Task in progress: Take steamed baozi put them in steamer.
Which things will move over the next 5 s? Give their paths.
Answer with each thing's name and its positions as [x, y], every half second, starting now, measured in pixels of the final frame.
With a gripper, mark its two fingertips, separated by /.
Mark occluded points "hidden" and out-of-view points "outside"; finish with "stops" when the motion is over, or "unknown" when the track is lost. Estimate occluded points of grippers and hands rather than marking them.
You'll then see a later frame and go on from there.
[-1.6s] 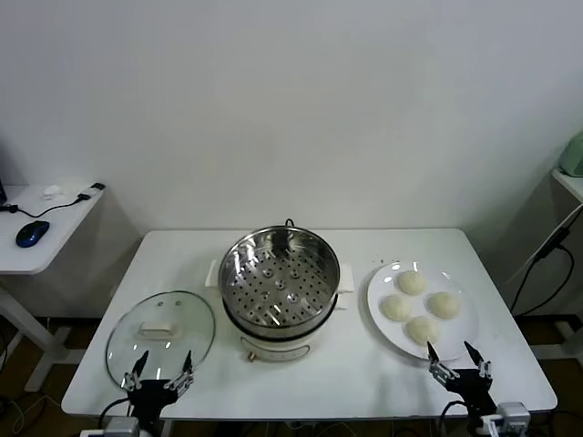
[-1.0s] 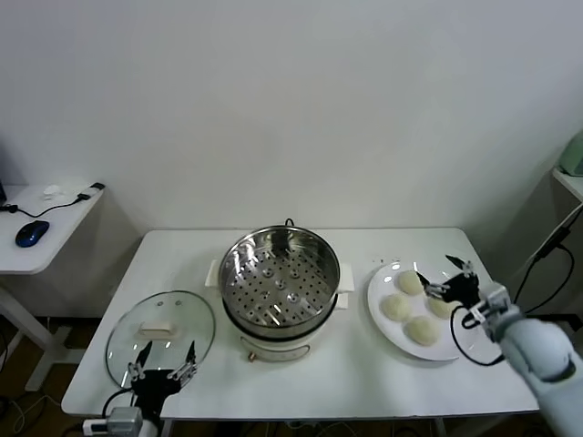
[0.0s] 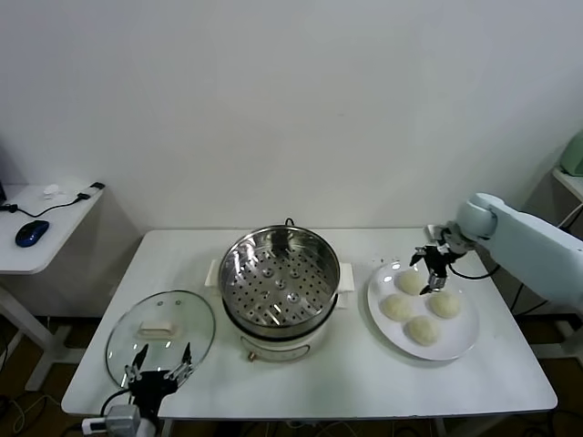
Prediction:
white baozi: [412, 282] [411, 282] [410, 281] [409, 280] [363, 241] [306, 230] [284, 256] [280, 259] stops
robot's left gripper: [148, 345]/[188, 343] [151, 345]/[191, 343] [150, 345]/[190, 343] [152, 342]/[192, 340] [158, 337]/[198, 336] [161, 335]/[201, 335] [160, 334]/[200, 335] [160, 333]/[200, 334] [159, 331]/[199, 332] [155, 331]/[195, 331] [154, 334]/[195, 334]
robot's right gripper: [414, 267]/[422, 295] [415, 264]/[422, 291] [412, 269]/[418, 296] [413, 271]/[416, 291] [375, 213]/[383, 235] [285, 224]/[308, 242] [273, 252]/[299, 259] [265, 252]/[295, 261] [272, 230]/[303, 245] [367, 223]/[387, 251] [396, 273]/[405, 304]

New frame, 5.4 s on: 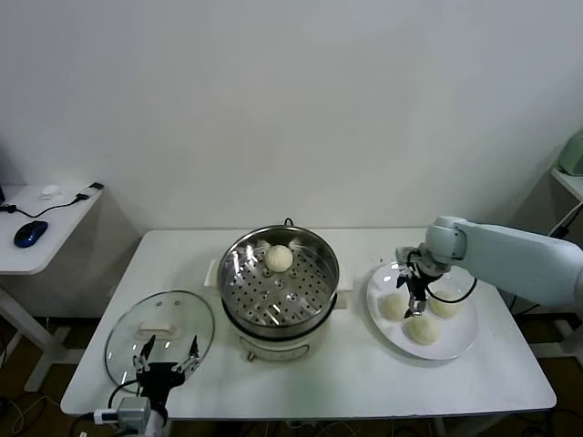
white baozi: [396, 307] [395, 293] [393, 280] [344, 242] [287, 239] [246, 269] [250, 279] stops
robot's left gripper: [155, 336]/[195, 335] [153, 336]/[193, 336] [154, 333]/[195, 333] [158, 328]/[199, 329] [153, 326]/[195, 325] [153, 324]/[195, 324] [155, 322]/[196, 321] [155, 321]/[196, 320] [154, 321]/[195, 321] [152, 326]/[194, 325] [153, 330]/[195, 329]
robot's right gripper: [401, 289]/[407, 319] [395, 294]/[399, 322] [396, 286]/[400, 310] [352, 219]/[356, 244] [268, 229]/[270, 256] [248, 258]/[248, 285] [250, 265]/[251, 292] [252, 260]/[255, 292] [302, 233]/[311, 265] [394, 271]/[406, 303] [424, 307]/[434, 340]

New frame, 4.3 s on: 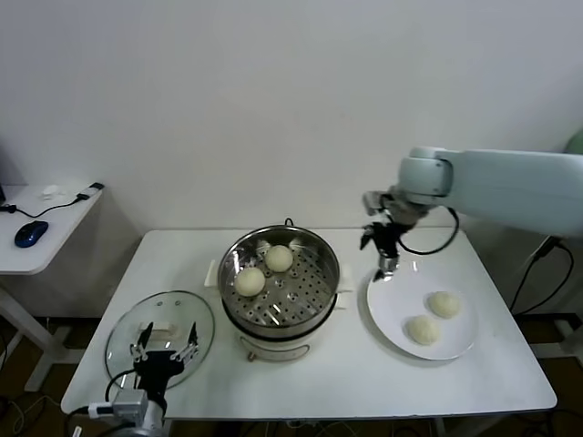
white baozi: [423, 330] [423, 330] [423, 330] [423, 330] [424, 328] [412, 300] [341, 287] [283, 285] [272, 312] stops
robot's right gripper: [365, 251]/[376, 283] [416, 297]/[427, 330] [426, 315]/[435, 348] [418, 311]/[426, 343] [423, 316]/[430, 341] [410, 289]/[419, 312] [335, 231]/[355, 251] [268, 278]/[296, 288] [261, 307]/[288, 312] [258, 298]/[295, 306] [333, 236]/[362, 259]

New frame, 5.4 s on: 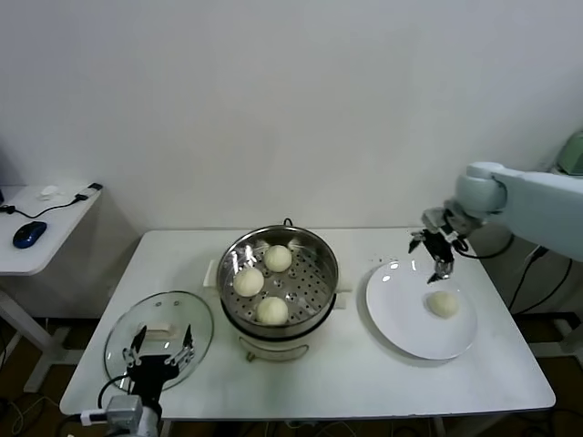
white baozi: [444, 304] [444, 304] [444, 304] [429, 284] [404, 250] [361, 248] [306, 267] [306, 281] stops
robot's left gripper: [145, 327]/[188, 325] [146, 330]/[189, 329] [146, 333]/[189, 332] [147, 333]/[189, 331] [150, 327]/[193, 325] [152, 324]/[194, 323] [153, 327]/[195, 326] [152, 327]/[195, 326] [152, 325]/[194, 324] [149, 321]/[192, 320] [148, 315]/[192, 315]
robot's right gripper: [412, 253]/[429, 283] [442, 279]/[452, 310] [442, 288]/[450, 317] [444, 293]/[449, 316] [426, 257]/[431, 281] [341, 221]/[345, 248] [309, 255]/[313, 281] [310, 270]/[313, 296] [308, 266]/[313, 299] [293, 209]/[288, 241] [372, 158]/[347, 179]

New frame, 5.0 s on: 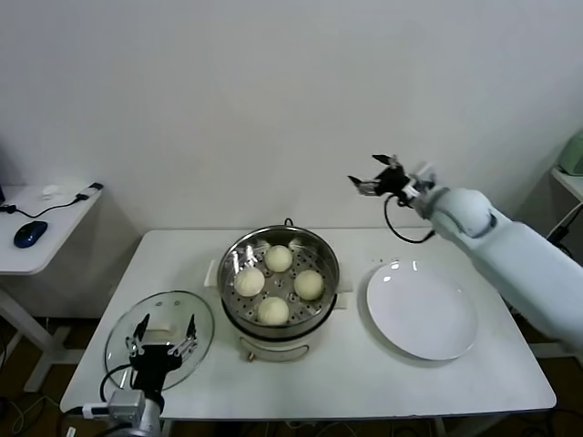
glass lid with white handle: [159, 341] [159, 341] [159, 341] [159, 341] [159, 341] [159, 341] [159, 341] [144, 332] [147, 298] [195, 274] [261, 265]
robot's left gripper: [148, 315]/[192, 315] [137, 311]/[182, 313] [113, 313]/[158, 319] [128, 325]/[154, 341] [136, 322]/[151, 339] [141, 309]/[153, 327] [148, 314]/[153, 322] [141, 314]/[142, 315] [116, 270]/[117, 272] [184, 245]/[185, 247] [246, 235]/[247, 237]
robot's right gripper: [372, 158]/[347, 179] [436, 223]/[405, 234] [440, 299]/[408, 305] [441, 323]/[408, 326] [446, 328]/[412, 330] [450, 330]/[415, 332] [448, 331]/[414, 333] [449, 328]/[414, 331] [455, 320]/[419, 323] [452, 319]/[416, 323] [454, 324]/[417, 328]

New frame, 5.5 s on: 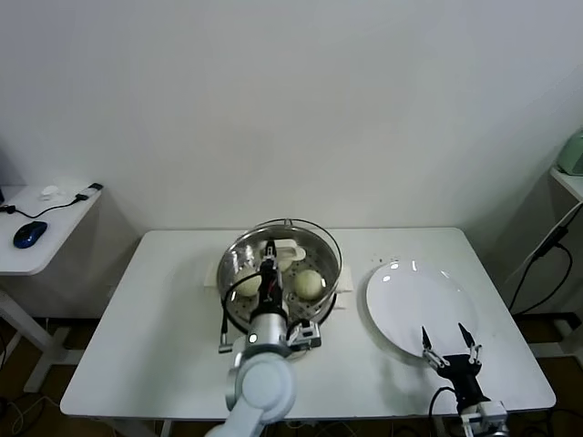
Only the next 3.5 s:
robot's left gripper: [271, 238]/[272, 240] [270, 243]/[271, 245] [271, 245]/[271, 248] [269, 239]/[272, 254] [255, 235]/[269, 262] [172, 236]/[210, 254] [145, 287]/[183, 292] [140, 306]/[178, 308]

